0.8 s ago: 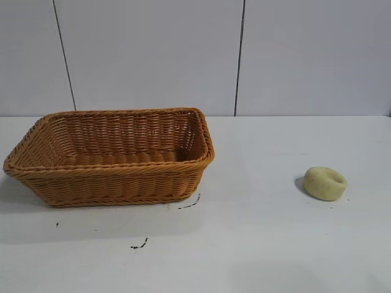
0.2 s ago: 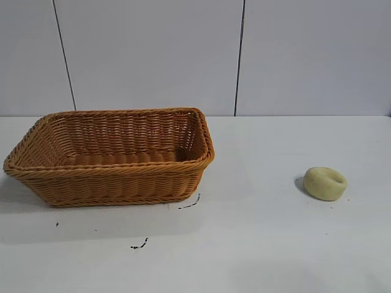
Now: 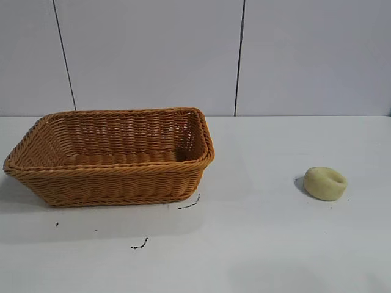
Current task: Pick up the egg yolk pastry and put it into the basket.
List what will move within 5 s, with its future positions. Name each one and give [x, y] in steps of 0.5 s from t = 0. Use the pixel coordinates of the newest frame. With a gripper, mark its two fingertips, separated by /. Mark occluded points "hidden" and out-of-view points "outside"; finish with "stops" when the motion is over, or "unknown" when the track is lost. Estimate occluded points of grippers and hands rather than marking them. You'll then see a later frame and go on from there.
pale yellow egg yolk pastry: [325, 184] [325, 184] [325, 184] [325, 184] [325, 184] [325, 184] [325, 183] [329, 146] [283, 98] [196, 72] [142, 130]
black robot gripper: outside outside [387, 147]/[390, 146] [352, 158]/[376, 157] [317, 169]/[360, 168] [296, 181]/[351, 180] [307, 186]/[342, 179] [319, 151]/[344, 138] [274, 103]/[299, 89] [187, 77]/[211, 61] [135, 136]/[157, 121]

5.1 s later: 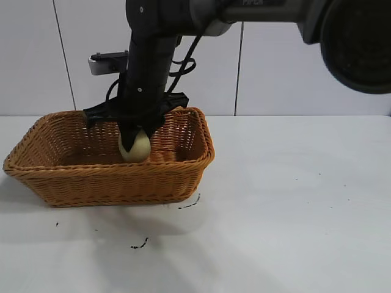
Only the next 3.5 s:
pale yellow egg yolk pastry: [134, 145] [132, 158] stops
black robot gripper: [128, 151]/[148, 137] [108, 137]/[160, 124] [169, 117]/[221, 109] [230, 97]/[282, 95] [291, 77]/[343, 81] [368, 72]/[389, 76] outside outside

